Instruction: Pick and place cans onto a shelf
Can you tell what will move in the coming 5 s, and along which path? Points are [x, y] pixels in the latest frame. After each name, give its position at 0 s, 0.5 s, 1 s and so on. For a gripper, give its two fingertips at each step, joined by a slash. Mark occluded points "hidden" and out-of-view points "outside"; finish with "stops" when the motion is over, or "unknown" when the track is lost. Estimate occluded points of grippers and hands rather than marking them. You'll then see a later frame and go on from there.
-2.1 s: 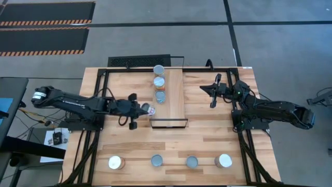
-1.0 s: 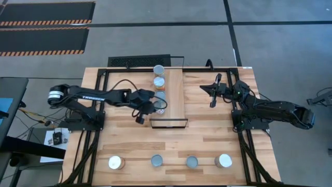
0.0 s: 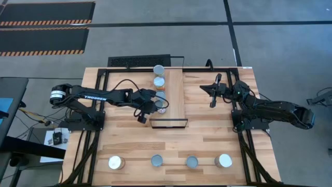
robot's left gripper: [157, 110]/[157, 110] [157, 110]/[157, 110] [158, 109]/[157, 110] [155, 103]/[154, 105] [152, 111]/[152, 111] [155, 114]/[155, 114] [157, 112]/[157, 112] [156, 109]/[156, 109] [148, 109]/[148, 109] [147, 110]/[147, 110] [147, 111]/[147, 111]
robot's right gripper: [200, 86]/[200, 86] [200, 86]/[200, 86] [200, 86]/[200, 86] [200, 86]/[200, 86] [200, 86]/[200, 86] [200, 86]/[200, 86] [200, 86]/[200, 86] [200, 86]/[200, 86] [196, 92]/[196, 92] [196, 118]/[196, 118] [191, 146]/[192, 141]

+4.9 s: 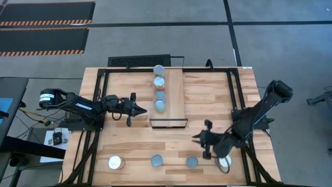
short orange-labeled can: [192, 162] [192, 162] [192, 161] [200, 146] [194, 113] [180, 103] [173, 106] stops
robot's right gripper: [192, 141]/[192, 137] [195, 167]/[195, 158] [197, 168]/[196, 162] [198, 156]/[198, 155] [199, 111]/[199, 111] [178, 105]/[178, 105] [175, 110]/[175, 110] [175, 111]/[174, 110] [175, 112]/[174, 110] [175, 109]/[174, 107] [184, 98]/[184, 98]

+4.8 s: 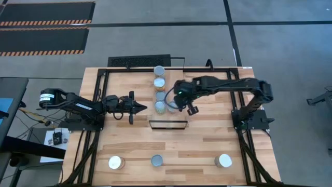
tall blue and yellow can: [223, 161] [223, 161] [223, 161] hidden hidden hidden [204, 126] hidden hidden hidden [189, 82]
robot's right gripper: [180, 101]/[180, 101] [190, 105]/[190, 105] [199, 128]/[199, 128] [213, 150]/[213, 148] [222, 166]/[225, 159] [220, 154]/[220, 153] [206, 122]/[206, 122] [198, 90]/[198, 90] [195, 87]/[194, 86] [196, 86]/[196, 81] [194, 84]/[194, 82]

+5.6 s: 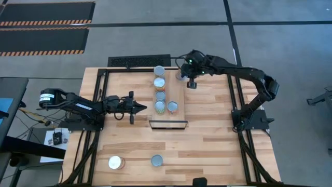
tall blue and yellow can: [182, 75] [177, 76] [175, 76] stops
robot's left gripper: [147, 107]/[147, 107] [147, 107]/[147, 107] [147, 107]/[147, 107] [147, 107]/[147, 107] [147, 108]/[147, 108] [147, 109]/[147, 109] [147, 111]/[147, 111] [144, 117]/[144, 117] [134, 133]/[134, 133] [120, 154]/[120, 155] [113, 166]/[113, 172]
robot's right gripper: [185, 74]/[185, 74] [176, 75]/[176, 75] [176, 76]/[176, 76] [175, 77]/[175, 75] [175, 75]/[175, 75] [181, 77]/[181, 77] [180, 79]/[180, 78] [191, 81]/[191, 81] [196, 84]/[196, 84] [195, 87]/[195, 86] [195, 86]/[195, 86]

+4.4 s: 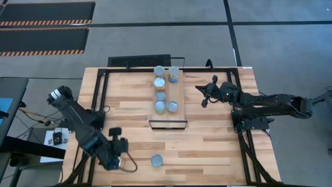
tall red-labeled can: [117, 163] [117, 163] [117, 163] [125, 155] [156, 145] [172, 143] stops
robot's left gripper: [124, 150]/[124, 150] [113, 164]/[113, 169] [114, 166]/[115, 170] [119, 160]/[119, 160] [154, 147]/[154, 147] [169, 147]/[169, 147] [171, 149]/[171, 149] [172, 149]/[172, 150] [170, 156]/[170, 157] [167, 167]/[167, 167] [149, 142]/[149, 142]
robot's right gripper: [195, 87]/[195, 86] [195, 86]/[195, 86] [195, 86]/[195, 86] [195, 86]/[195, 86] [195, 88]/[195, 88] [194, 91]/[194, 91] [193, 95]/[193, 94] [193, 97]/[193, 97] [194, 101]/[195, 100] [193, 121]/[193, 121] [183, 141]/[183, 137]

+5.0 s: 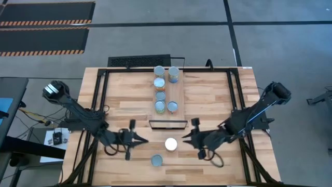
tall red-labeled can: [171, 145] [171, 145] [170, 144] [172, 140] [196, 145] [191, 97] [185, 93] [178, 90] [173, 87] stops
robot's left gripper: [149, 142]/[149, 142] [137, 125]/[137, 125] [136, 123]/[136, 123] [136, 123]/[136, 123] [136, 120]/[136, 120] [139, 114]/[139, 114] [141, 108]/[141, 108] [141, 108]/[141, 108] [141, 108]/[141, 108] [142, 110]/[142, 110] [142, 112]/[142, 112]
robot's right gripper: [183, 141]/[183, 137] [177, 149]/[175, 144] [176, 149]/[174, 146] [175, 145]/[175, 144] [196, 150]/[196, 150] [193, 102]/[193, 102] [177, 88]/[177, 88] [172, 88]/[172, 88] [173, 88]/[173, 87] [172, 87]/[172, 84] [178, 97]/[178, 97]

